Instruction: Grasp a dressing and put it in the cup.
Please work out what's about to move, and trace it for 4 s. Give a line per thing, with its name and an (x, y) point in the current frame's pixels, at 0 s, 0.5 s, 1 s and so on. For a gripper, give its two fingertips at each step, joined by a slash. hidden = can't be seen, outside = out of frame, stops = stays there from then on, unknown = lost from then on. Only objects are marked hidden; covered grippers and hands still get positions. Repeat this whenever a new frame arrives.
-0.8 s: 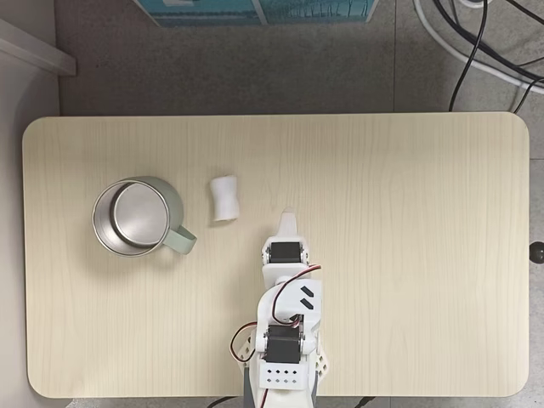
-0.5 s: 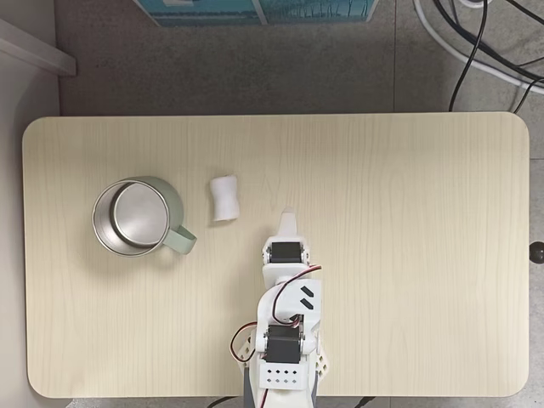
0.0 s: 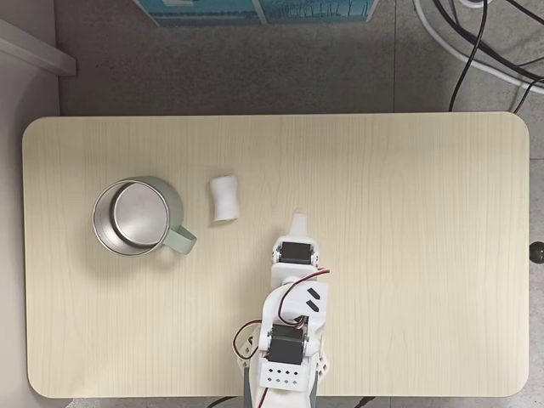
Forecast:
white gauze dressing roll: (224, 198) (224, 198) (224, 198) (224, 198) hidden hidden (209, 221) (152, 224) (141, 220)
white robot gripper: (300, 210)/(300, 214) (284, 210)/(272, 215) (267, 209)/(245, 215) (252, 207)/(221, 213) (243, 202)/(215, 208) (239, 211)/(220, 215) (218, 222)/(199, 228) (163, 223)/(145, 234) (151, 218)/(134, 230)

